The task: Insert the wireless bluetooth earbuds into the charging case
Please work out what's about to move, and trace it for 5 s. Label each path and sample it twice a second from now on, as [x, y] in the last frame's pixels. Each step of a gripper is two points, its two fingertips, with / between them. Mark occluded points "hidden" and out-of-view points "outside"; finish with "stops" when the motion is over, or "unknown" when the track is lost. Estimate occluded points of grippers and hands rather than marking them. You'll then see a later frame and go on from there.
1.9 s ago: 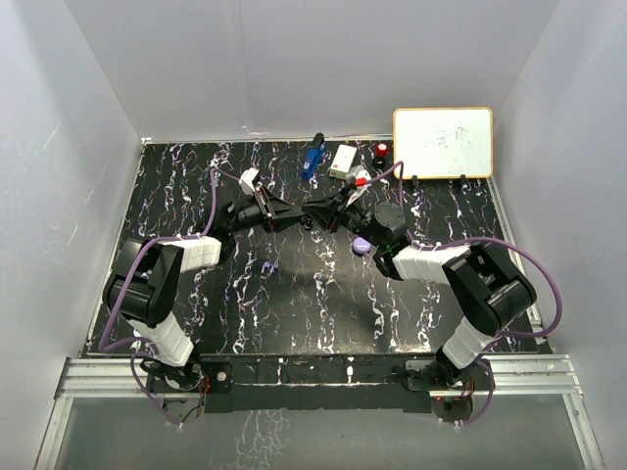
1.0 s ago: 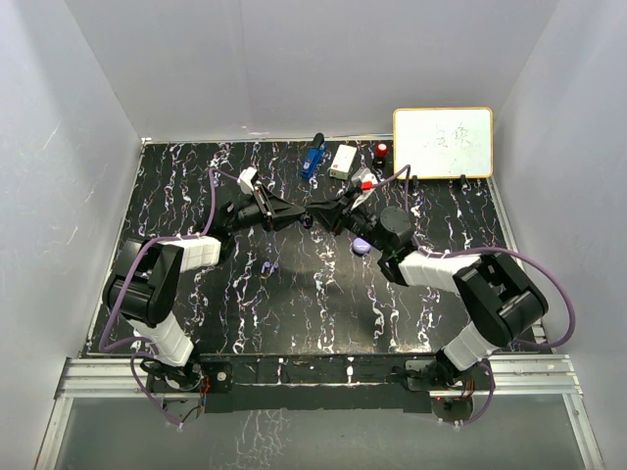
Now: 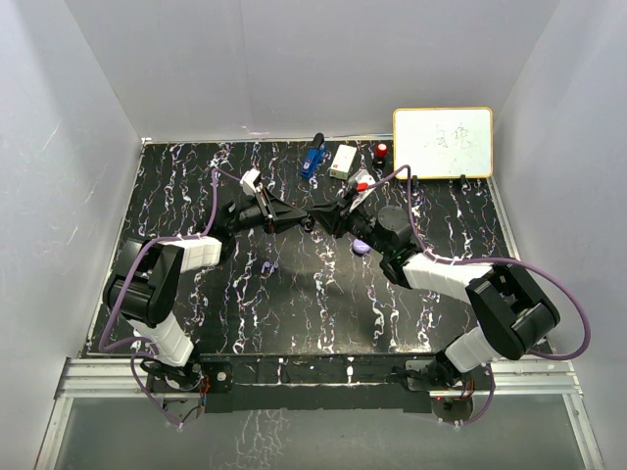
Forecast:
robot's right gripper: [311, 209]/[314, 207] [308, 213]/[311, 210] [308, 212]/[311, 209] [308, 210]/[311, 208] [308, 210]/[310, 208] [307, 210]/[310, 207] [307, 208]/[310, 205] [308, 207]/[311, 204] [308, 206]/[311, 203] [313, 200]/[316, 197] [315, 197]/[318, 195]

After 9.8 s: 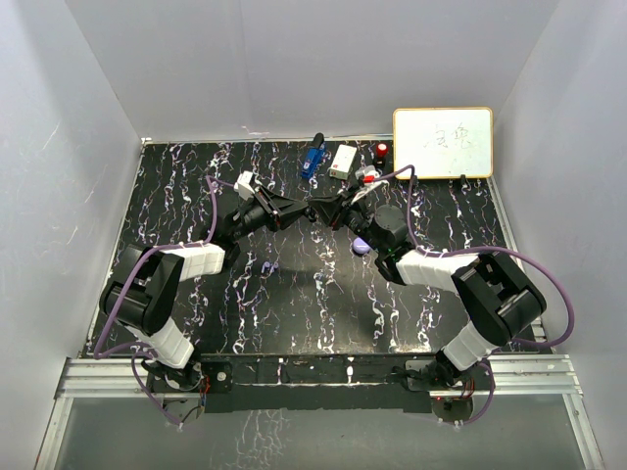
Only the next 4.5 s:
black charging case: [311, 212] [311, 212] [310, 212] [310, 212] [311, 216] [308, 220] [299, 223] [290, 226] stops
black earbud: [310, 204] [310, 204] [311, 204] [311, 204] [312, 211] [309, 217] [300, 220] [291, 223] stops
robot's left gripper: [308, 208]/[308, 204] [308, 208]/[308, 204] [307, 208]/[308, 204] [307, 207]/[308, 204] [308, 208]/[308, 204] [300, 213]/[300, 210] [285, 213]/[286, 210] [287, 220]/[287, 217] stops
robot's right gripper: [311, 200]/[314, 198] [311, 200]/[314, 199] [312, 201]/[315, 199] [312, 201]/[315, 199] [313, 199]/[316, 197] [316, 193]/[319, 192] [313, 218]/[317, 217] [316, 236]/[319, 235] [316, 233]/[320, 232] [314, 229]/[320, 228]

